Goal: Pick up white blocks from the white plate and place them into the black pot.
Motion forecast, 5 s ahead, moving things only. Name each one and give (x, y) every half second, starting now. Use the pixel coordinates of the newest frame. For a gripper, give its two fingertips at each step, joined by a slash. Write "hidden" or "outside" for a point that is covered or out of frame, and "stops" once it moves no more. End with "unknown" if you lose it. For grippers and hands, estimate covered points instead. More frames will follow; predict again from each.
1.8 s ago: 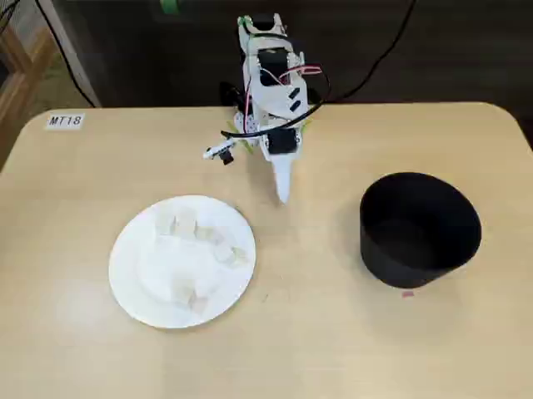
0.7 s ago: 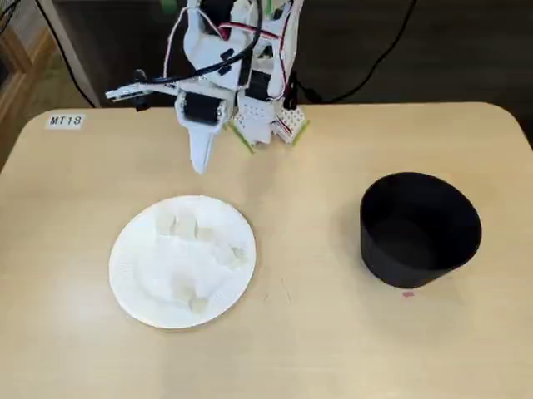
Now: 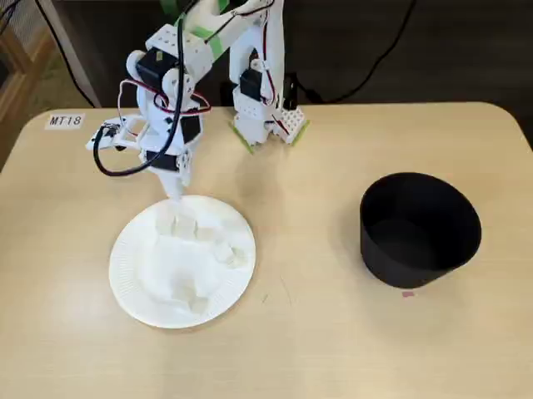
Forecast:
white block: (165, 223) (165, 223) (164, 224) (164, 224) (240, 228) (326, 226) (422, 212) (403, 227) (388, 239) stops
white robot gripper: (177, 203)/(181, 196) (170, 214)/(177, 203) (164, 224)/(172, 211) (158, 235)/(168, 218) (239, 236)/(241, 221) (330, 232)/(324, 222) (415, 209)/(398, 208) (300, 194)/(292, 192) (204, 186)/(205, 182) (186, 203)/(188, 197) (178, 216)/(181, 208)

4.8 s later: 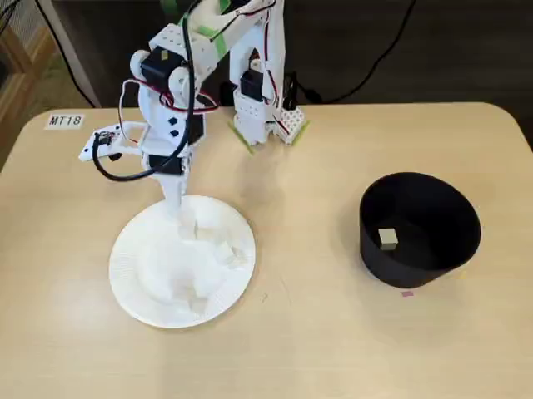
white block: (186, 227) (186, 227) (186, 227) (186, 227) (185, 228) (266, 221) (403, 209) (436, 229) (436, 254) (429, 254) (429, 254)
white robot gripper: (176, 213)/(178, 206) (181, 221)/(184, 211) (183, 232)/(189, 217) (183, 245)/(189, 221) (182, 242)/(188, 222) (270, 229)/(266, 219) (420, 214)/(397, 214) (456, 223)/(425, 220) (465, 225)/(412, 219) (218, 232)/(220, 225) (188, 279)/(193, 266)

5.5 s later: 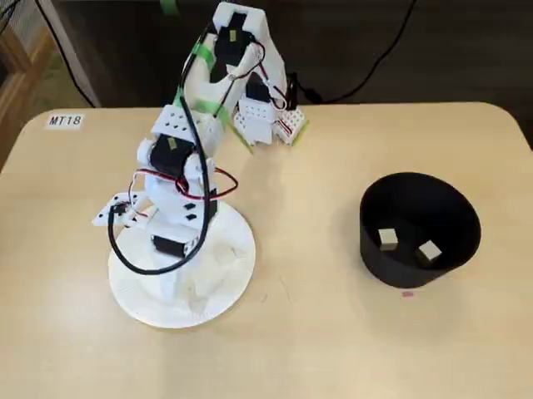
white block: (183, 293) (182, 293) (207, 293) (239, 293) (409, 221) (432, 210) (420, 227) (409, 246) (397, 265) stops
white robot gripper: (168, 303)/(186, 278) (172, 307)/(185, 285) (202, 305)/(209, 286) (237, 302)/(240, 287) (420, 228)/(403, 223) (447, 218)/(426, 213) (390, 221)/(374, 216) (322, 224)/(313, 218) (253, 227)/(252, 221) (249, 242)/(240, 229) (243, 255)/(229, 236)

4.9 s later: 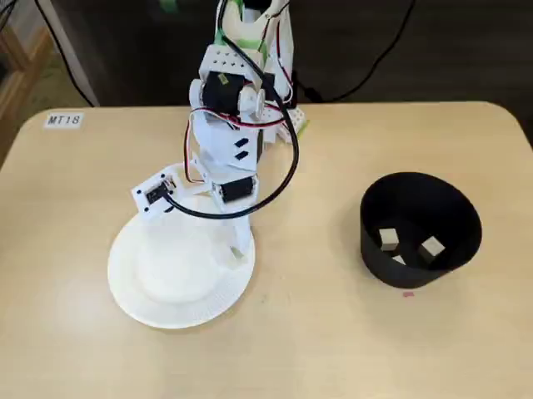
white block: (223, 253) (223, 253) (223, 253) (209, 256) (319, 222) (375, 231) (409, 255) (404, 255) stops
white robot gripper: (245, 254)/(230, 235) (237, 257)/(226, 239) (229, 259)/(222, 243) (212, 262)/(208, 248) (330, 226)/(315, 219) (392, 212)/(370, 209) (431, 205)/(405, 207) (328, 172)/(321, 170) (285, 197)/(283, 192) (280, 207)/(279, 202) (278, 210)/(278, 205)

